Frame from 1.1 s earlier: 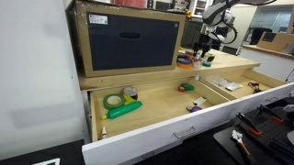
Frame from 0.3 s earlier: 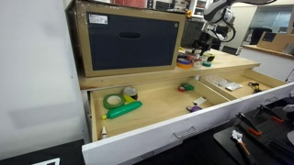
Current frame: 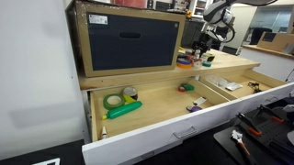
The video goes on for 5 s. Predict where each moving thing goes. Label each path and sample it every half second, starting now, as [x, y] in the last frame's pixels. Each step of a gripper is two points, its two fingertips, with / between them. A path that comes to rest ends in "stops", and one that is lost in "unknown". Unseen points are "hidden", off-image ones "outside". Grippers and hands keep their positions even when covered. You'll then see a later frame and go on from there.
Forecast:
small white glue bottle: [198, 61] [198, 61] [199, 58] [199, 55] [200, 52] [200, 49] [197, 48] [195, 49] [198, 50] [195, 53] [192, 55]
gripper: [199, 57]/[193, 55] [200, 58]/[198, 57] [200, 57]/[199, 56] [200, 52]/[199, 51] [202, 45]/[201, 44] [202, 44]/[201, 44] [196, 45]/[195, 46] [196, 45]/[194, 45] [199, 45]/[198, 46] [195, 48]/[194, 48] [192, 50]/[190, 50]

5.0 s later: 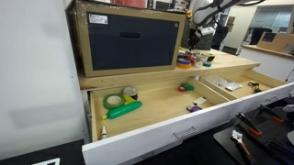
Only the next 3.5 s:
gripper: [192, 50]/[190, 50] [192, 52]/[191, 53] [194, 51]/[189, 52] [192, 45]/[185, 47] [192, 44]/[186, 44] [199, 50]/[193, 50] [211, 44]/[202, 44] [219, 37]/[209, 36]

